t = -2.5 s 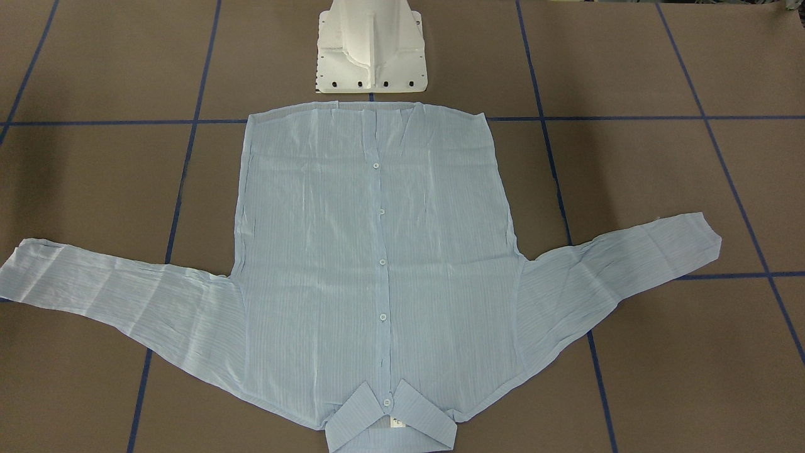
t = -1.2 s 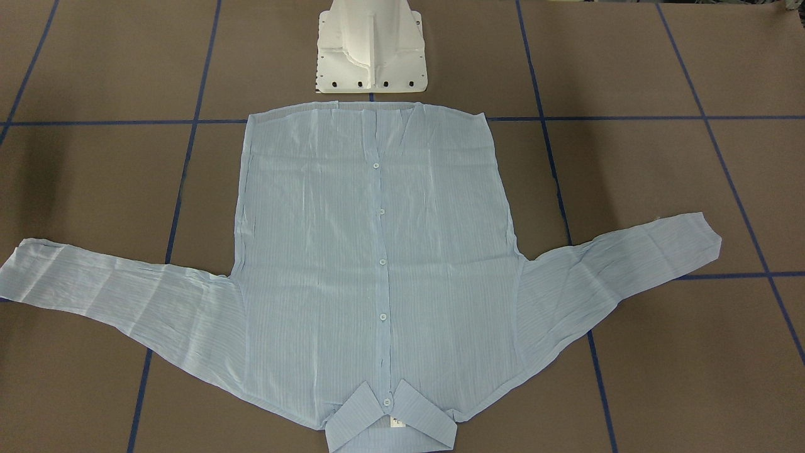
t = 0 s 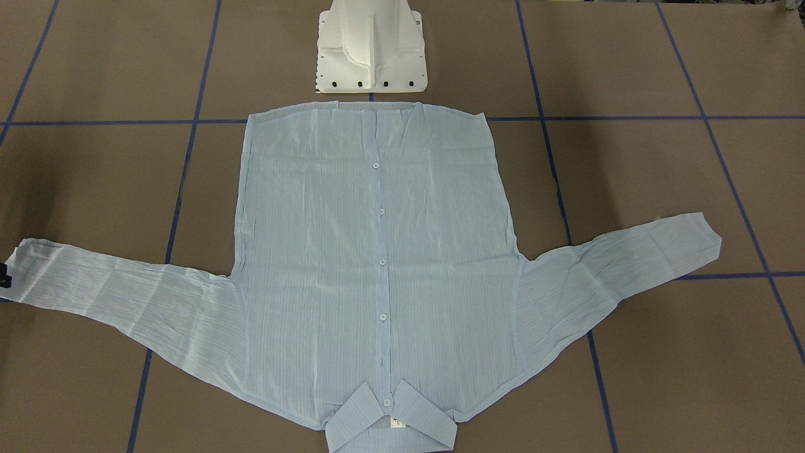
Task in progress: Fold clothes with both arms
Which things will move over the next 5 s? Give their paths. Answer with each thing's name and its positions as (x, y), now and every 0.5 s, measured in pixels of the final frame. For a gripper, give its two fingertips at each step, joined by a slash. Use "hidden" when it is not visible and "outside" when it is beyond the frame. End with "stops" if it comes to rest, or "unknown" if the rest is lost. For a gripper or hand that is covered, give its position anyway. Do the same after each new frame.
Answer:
light blue button-up shirt: (370, 274) (370, 274) (370, 274) (370, 274) (370, 274) (379, 275) (389, 275) (398, 274) stops
robot's left gripper: outside outside outside outside outside outside outside outside outside outside outside/(776, 195)
robot's right gripper: (9, 284)/outside (9, 284)/outside (10, 286)/outside (2, 289)/outside (17, 285)/(16, 286) (104, 271)/(103, 271) (258, 275)/(257, 275) (392, 283)/(392, 283) (444, 264)/(444, 264) (455, 265)/(454, 265) (483, 261)/(450, 254)

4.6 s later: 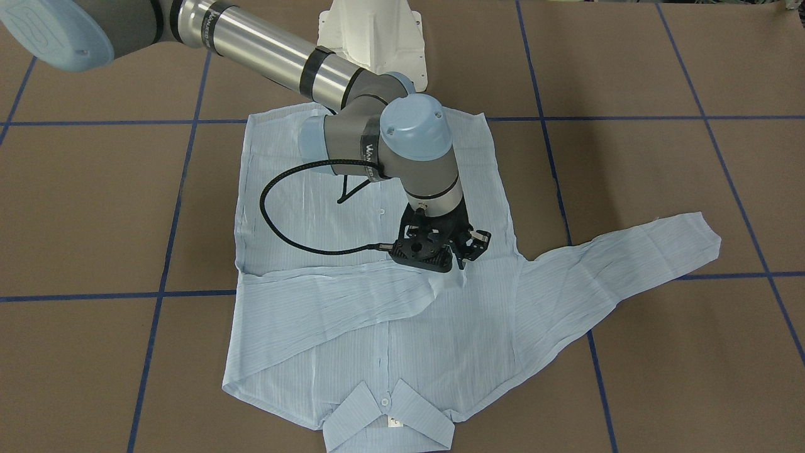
light blue button-up shirt: (404, 272) (404, 272) (404, 272) (404, 272) (404, 272) (404, 272) (400, 272) (395, 272) (390, 272) (385, 271) (381, 271)
robot's left gripper: outside (800, 216)/(758, 208) (773, 246)/(735, 242) (736, 250)/(706, 247) (726, 247)/(700, 245) (723, 246)/(703, 244) (706, 243)/(706, 243) (658, 251)/(657, 251) (481, 246)/(481, 246) (351, 254)/(351, 254) (312, 239)/(311, 239)
robot's right gripper: (462, 265)/(453, 263) (487, 260)/(444, 252) (442, 278)/(397, 267) (422, 282)/(377, 270) (415, 284)/(371, 272) (415, 284)/(370, 272) (404, 286)/(360, 274) (283, 305)/(241, 292) (144, 314)/(101, 305) (112, 309)/(68, 302) (106, 306)/(63, 299)

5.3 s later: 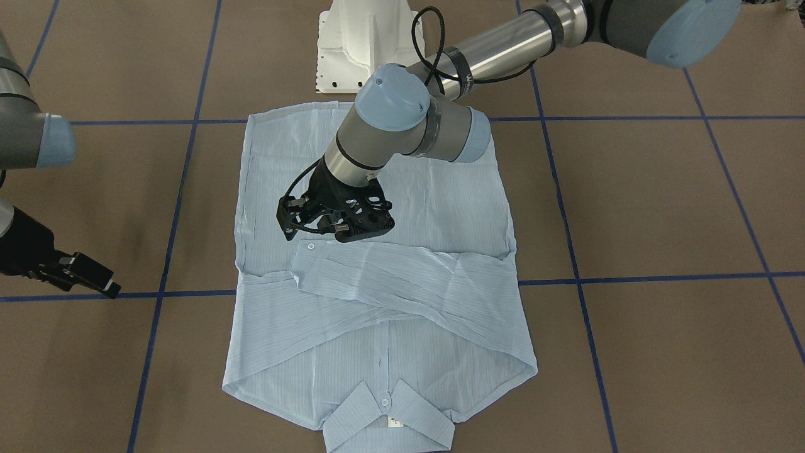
robot's left gripper: (318, 231)/(290, 236) (350, 207)/(306, 211) (423, 168)/(386, 164) (434, 165)/(398, 161) (435, 168)/(399, 165) (439, 170)/(404, 168) (443, 172)/(408, 170) (444, 172)/(408, 170) (445, 173)/(410, 171) (450, 171)/(415, 170) (470, 149)/(438, 151)
robot's right gripper: (115, 294)/(73, 288) (215, 246)/(174, 238) (272, 169)/(234, 158) (273, 144)/(243, 129) (265, 130)/(240, 114) (263, 121)/(239, 106) (265, 121)/(241, 106) (264, 125)/(239, 111) (258, 124)/(247, 118) (254, 120)/(254, 120) (258, 115)/(258, 115)

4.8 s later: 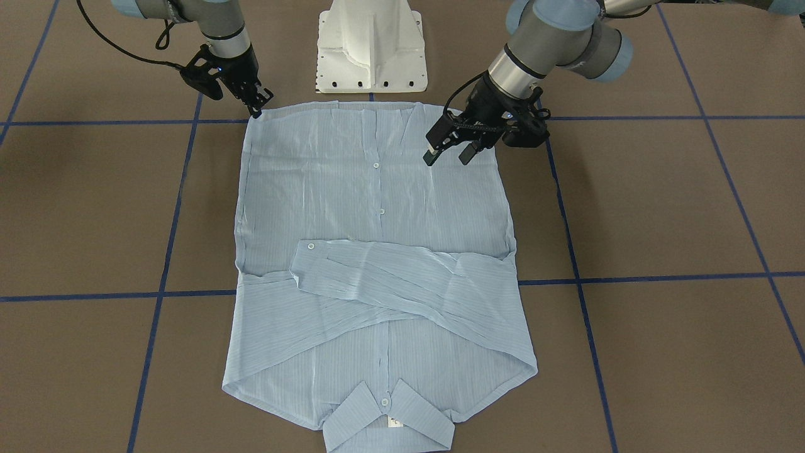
light blue button-up shirt: (379, 271) (379, 271) (379, 271) (379, 271) (379, 271) (377, 262) (374, 249) (374, 266) (375, 282) (376, 299) (376, 306)
robot's left gripper: (461, 162)/(428, 163) (489, 132)/(459, 136) (493, 115)/(466, 121) (483, 113)/(468, 116) (476, 115)/(476, 115) (473, 98)/(473, 98) (464, 63)/(464, 63) (466, 79)/(466, 79) (506, 142)/(506, 142) (516, 198)/(516, 198) (527, 267)/(527, 267)
robot's right gripper: (257, 117)/(257, 117) (259, 113)/(259, 113) (260, 112)/(259, 112) (259, 112)/(259, 112) (257, 114)/(257, 114) (255, 104)/(255, 104) (241, 78)/(241, 78) (238, 105)/(238, 105) (213, 172)/(213, 172) (218, 244)/(218, 244) (212, 293)/(212, 293)

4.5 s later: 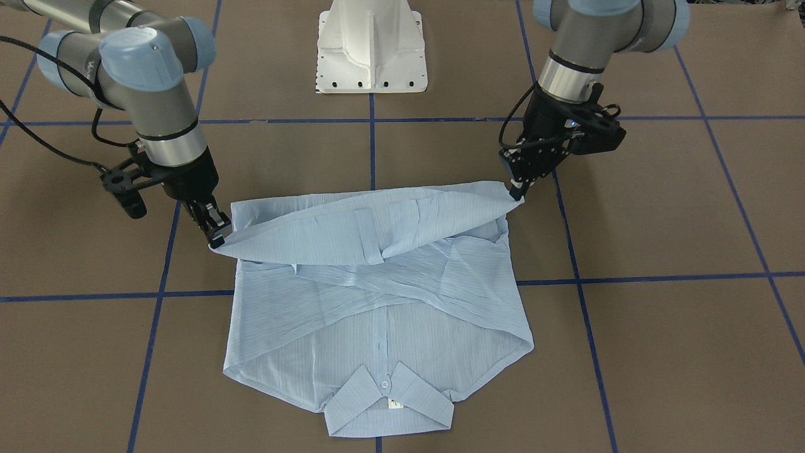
light blue button-up shirt: (376, 299) (376, 306) (376, 309) (376, 311) (376, 312) (376, 312) (375, 312) (375, 312) (375, 312) (371, 307) (355, 286)
robot's left gripper: (516, 199)/(516, 199) (527, 268)/(527, 268) (529, 313)/(529, 313) (531, 332)/(531, 332) (533, 335)/(533, 335) (533, 335)/(531, 335) (557, 337)/(536, 344) stops
robot's right gripper: (218, 245)/(217, 245) (211, 294)/(211, 294) (216, 323)/(215, 322) (225, 346)/(225, 346) (226, 349)/(225, 348) (230, 350)/(226, 345) (248, 327)/(226, 303) (253, 259)/(228, 235) (247, 248)/(225, 223) (247, 240)/(238, 228) (245, 225)/(245, 225)

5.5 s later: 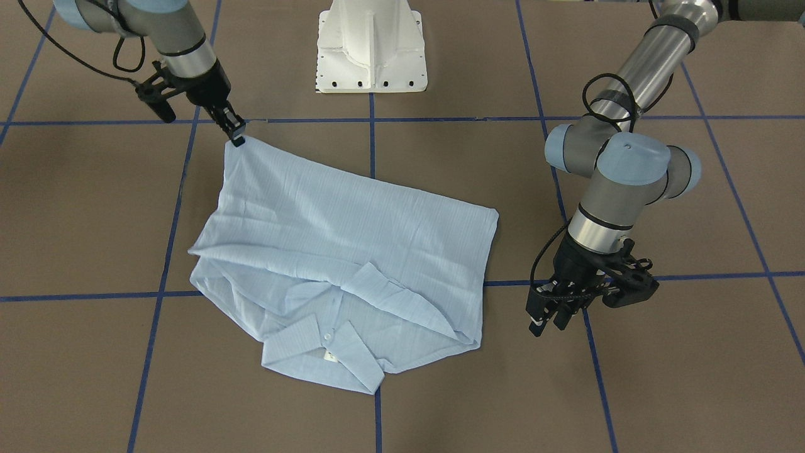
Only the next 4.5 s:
light blue button-up shirt: (341, 267) (322, 223) (306, 184) (306, 184) (306, 184) (308, 185) (316, 189) (323, 192) (348, 217) (384, 253)
robot's left gripper: (557, 327)/(535, 332) (533, 278)/(511, 282) (487, 207)/(459, 212) (458, 171)/(429, 181) (444, 160)/(417, 170) (440, 164)/(417, 173) (440, 171)/(421, 178) (445, 190)/(444, 190) (473, 246)/(473, 246) (483, 341)/(482, 342)
robot's right gripper: (240, 144)/(240, 144) (252, 45)/(251, 44) (259, 65)/(236, 45) (259, 145)/(233, 117) (261, 178)/(234, 150) (261, 181)/(233, 153) (260, 181)/(233, 152) (260, 180)/(233, 152) (261, 180)/(233, 151) (272, 178)/(243, 151)

